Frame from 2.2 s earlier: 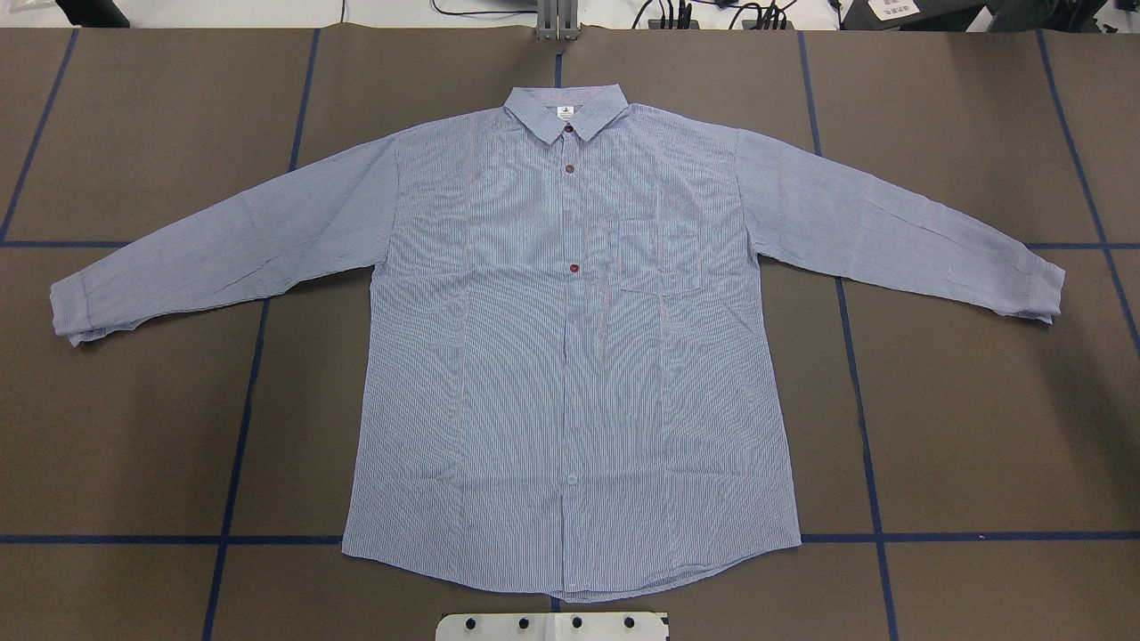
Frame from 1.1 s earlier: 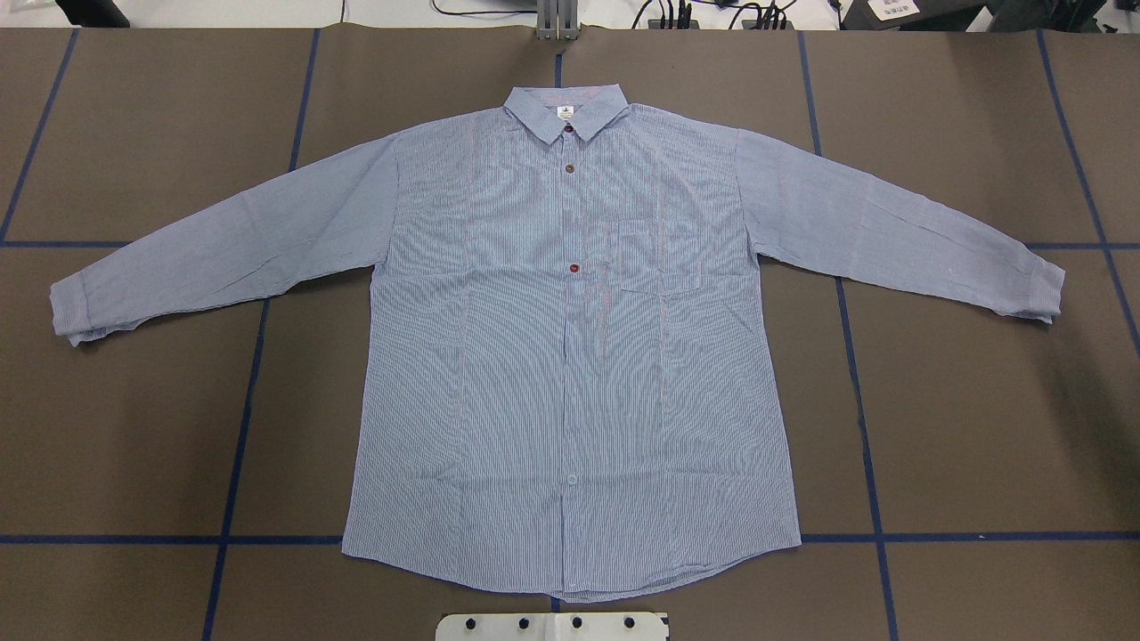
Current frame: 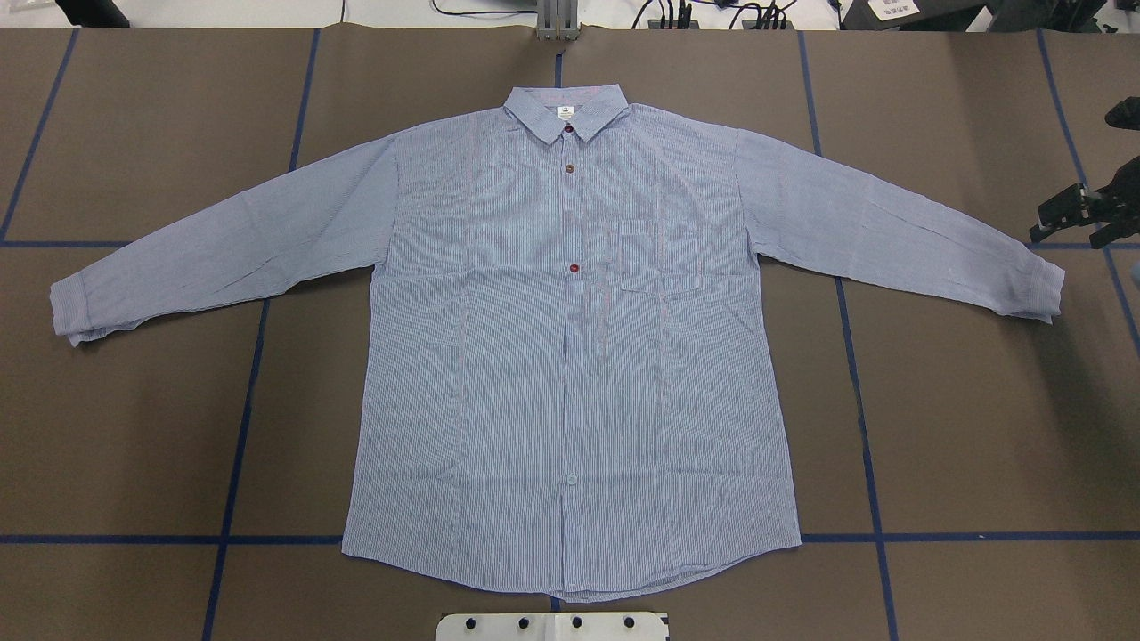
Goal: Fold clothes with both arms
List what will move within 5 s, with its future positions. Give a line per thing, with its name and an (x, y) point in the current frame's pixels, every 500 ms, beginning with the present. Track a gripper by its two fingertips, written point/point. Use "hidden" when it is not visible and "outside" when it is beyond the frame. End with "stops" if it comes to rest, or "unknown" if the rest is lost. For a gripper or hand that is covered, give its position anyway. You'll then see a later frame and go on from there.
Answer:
robot's right gripper: (1034, 238)/(1090, 243) (1032, 247)/(1087, 253) (1033, 251)/(1085, 257) (1029, 250)/(1080, 255) (1032, 255)/(1083, 261) (1037, 263)/(1085, 269) (1036, 262)/(1075, 267) (1033, 263)/(1066, 266) (1036, 266)/(1065, 269) (1048, 268)/(1051, 268) (1030, 245)/(1033, 245)

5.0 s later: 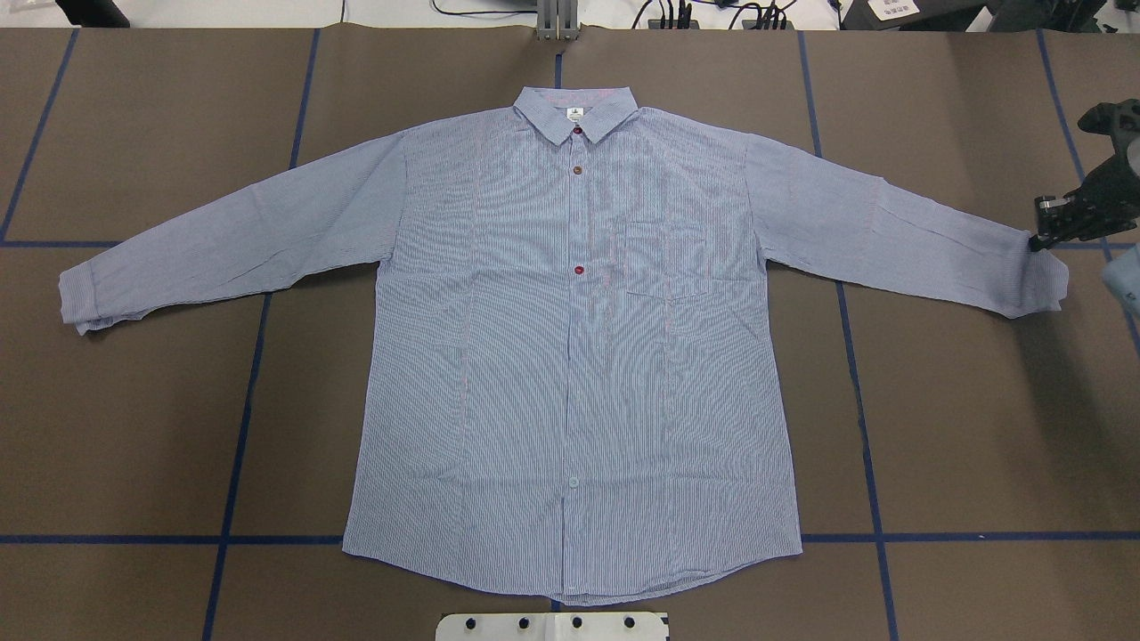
light blue striped shirt: (570, 324) (560, 326) (546, 329) (531, 333) stops
robot's left gripper: outside outside outside outside outside outside outside outside outside outside/(19, 193) (42, 241)/(89, 246)
robot's right gripper: (1032, 247)/(1035, 247) (967, 198)/(970, 199) (799, 162)/(802, 163) (652, 140)/(655, 141) (534, 156)/(536, 157) (491, 170)/(494, 171) (468, 172)/(471, 173) (459, 163)/(482, 172) (448, 142)/(509, 170) (521, 138)/(582, 170) (604, 139)/(664, 174)

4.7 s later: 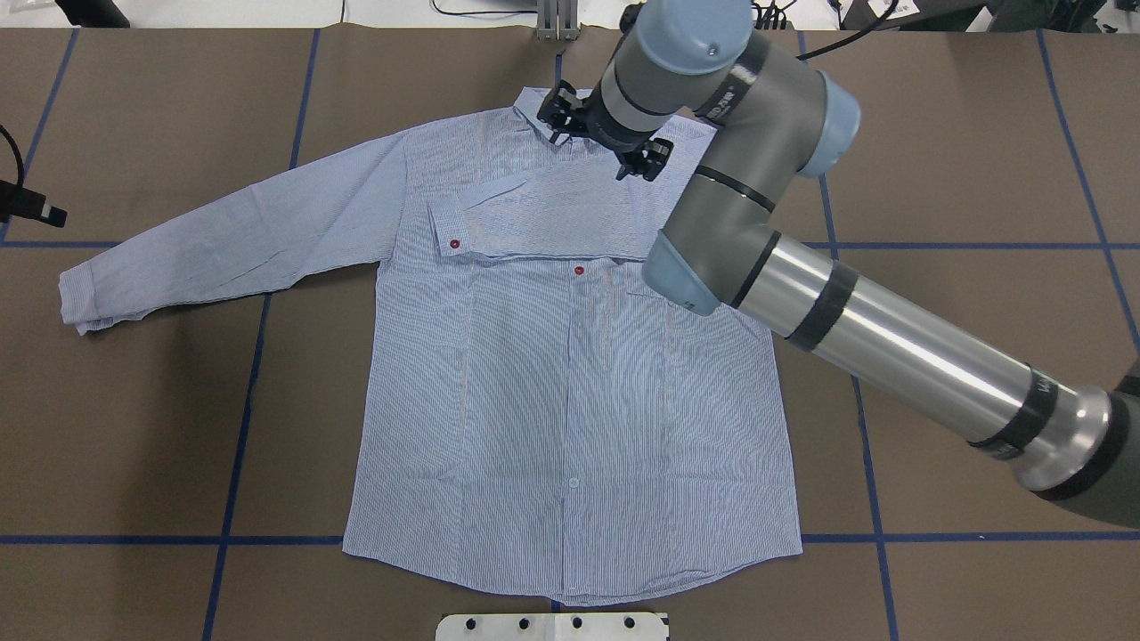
light blue striped shirt: (524, 335) (524, 335) (524, 335) (524, 335) (524, 335) (524, 335) (524, 335) (524, 335) (537, 338) (552, 341) (566, 349)
robot's left gripper: (10, 215)/(62, 221) (49, 246)/(91, 251) (54, 254)/(87, 258) (50, 265)/(82, 268) (58, 276)/(90, 280) (60, 282)/(83, 285) (72, 285)/(72, 285) (86, 294)/(86, 294) (152, 230)/(153, 230) (321, 166)/(321, 166) (512, 150)/(512, 150)
robot's right gripper: (558, 139)/(619, 173) (611, 140)/(671, 175) (614, 139)/(673, 174) (614, 137)/(674, 173) (616, 134)/(676, 170) (616, 134)/(676, 170) (617, 133)/(677, 169) (645, 140)/(705, 176) (767, 139)/(828, 167) (908, 138)/(972, 152) (972, 145)/(1035, 157)

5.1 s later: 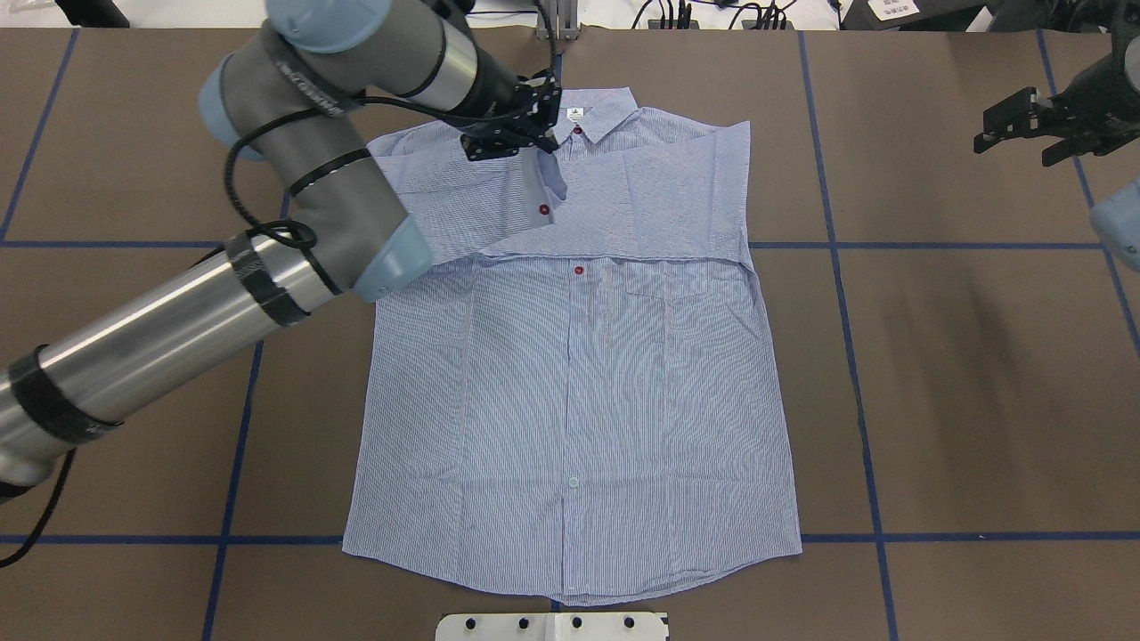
robot's left gripper: (549, 145)/(550, 145) (648, 166)/(648, 166) (666, 187)/(666, 187) (684, 183)/(684, 182) (687, 186)/(687, 186) (690, 184)/(694, 181) (679, 185)/(720, 157) (632, 210)/(687, 171) (521, 214)/(573, 181) (483, 191)/(536, 157) (475, 190)/(527, 154)
robot's right gripper: (976, 147)/(1040, 159) (987, 153)/(1051, 165) (989, 155)/(1053, 167) (990, 155)/(1054, 168) (993, 160)/(1057, 173) (994, 163)/(1058, 176) (990, 180)/(1052, 194) (897, 241)/(953, 268) (803, 319)/(854, 361) (783, 428)/(830, 481) (784, 512)/(827, 557)

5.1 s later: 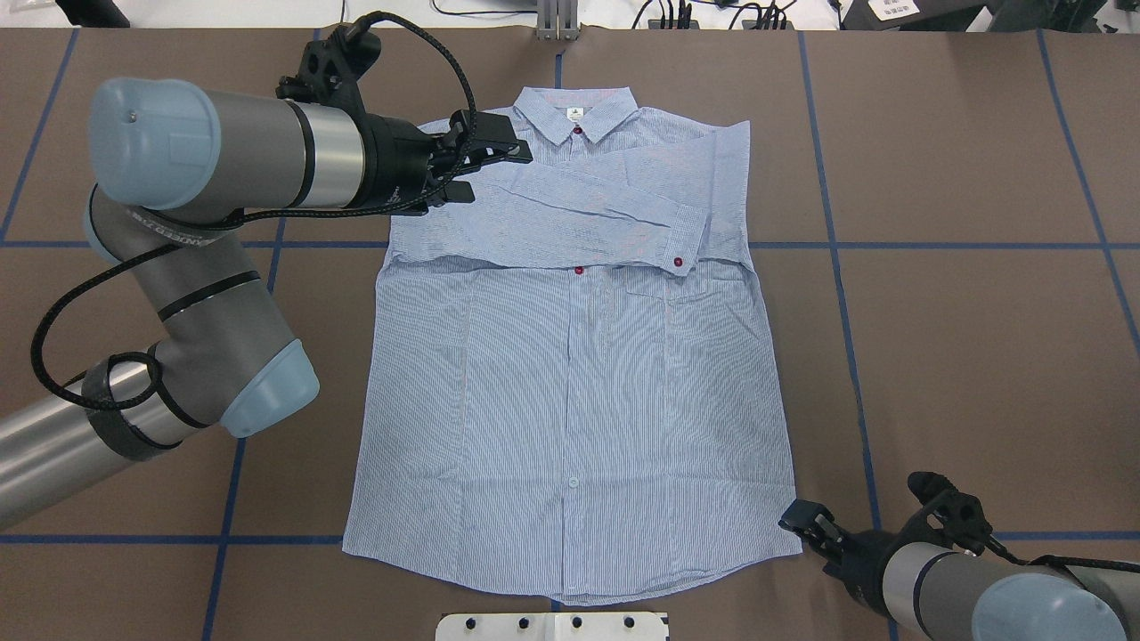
robot's left gripper: (473, 190)/(525, 154) (460, 196)/(511, 161) (454, 199)/(505, 164) (453, 198)/(504, 162) (451, 196)/(502, 160) (447, 198)/(497, 163) (379, 233)/(429, 197) (309, 355)/(359, 319) (313, 471)/(362, 443) (314, 521)/(362, 497) (326, 541)/(373, 519)
robot's right gripper: (784, 518)/(827, 561) (779, 527)/(819, 566) (768, 526)/(806, 563) (774, 525)/(807, 558) (779, 527)/(803, 551) (791, 536)/(792, 537) (791, 537)/(792, 538) (789, 539)/(790, 540) (795, 541)/(796, 542) stops

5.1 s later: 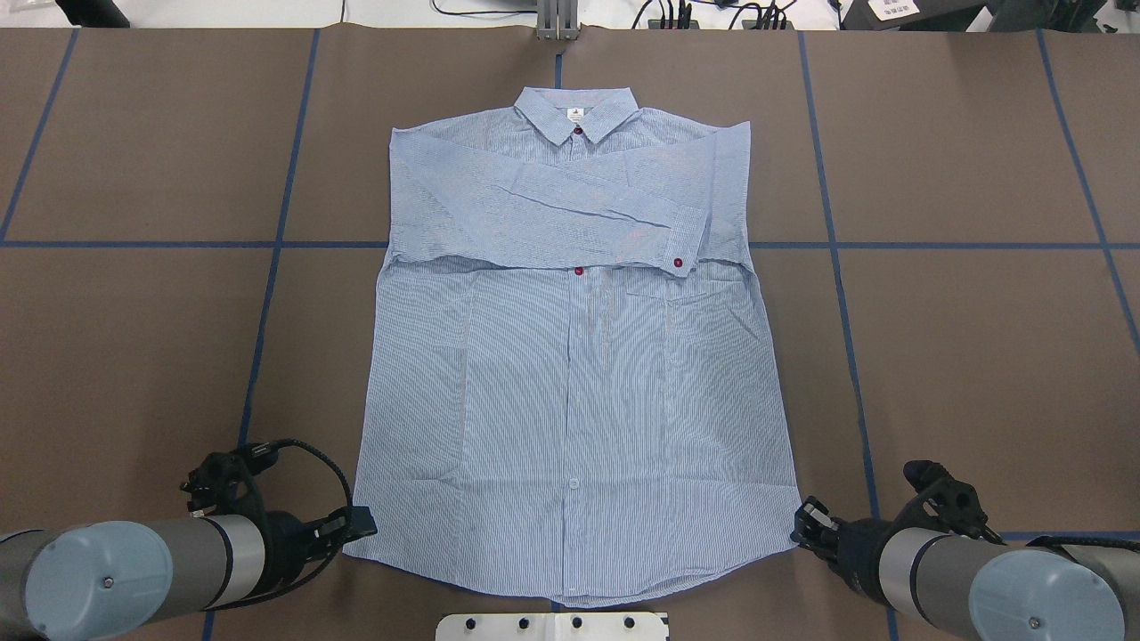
light blue striped shirt: (572, 354) (572, 354) (572, 354) (573, 354) (573, 354) (571, 359) (567, 368) (556, 377) (554, 352) (555, 297) (558, 283)
robot's left gripper: (328, 545)/(374, 523) (343, 557)/(383, 538) (346, 556)/(379, 540) (347, 553)/(371, 542) (361, 548)/(362, 547) (360, 550)/(361, 549) (342, 560)/(343, 559) (331, 572)/(332, 571) (330, 480)/(331, 480) (326, 374)/(327, 373) (329, 294)/(330, 293)
robot's right gripper: (797, 533)/(798, 534) (797, 532)/(797, 533) (797, 531)/(798, 532) (797, 531)/(798, 532) (801, 530)/(802, 531) (800, 529)/(801, 530) (811, 524)/(812, 525) (825, 477)/(826, 478) (784, 419)/(785, 421) (780, 344)/(781, 345) (802, 270)/(803, 271)

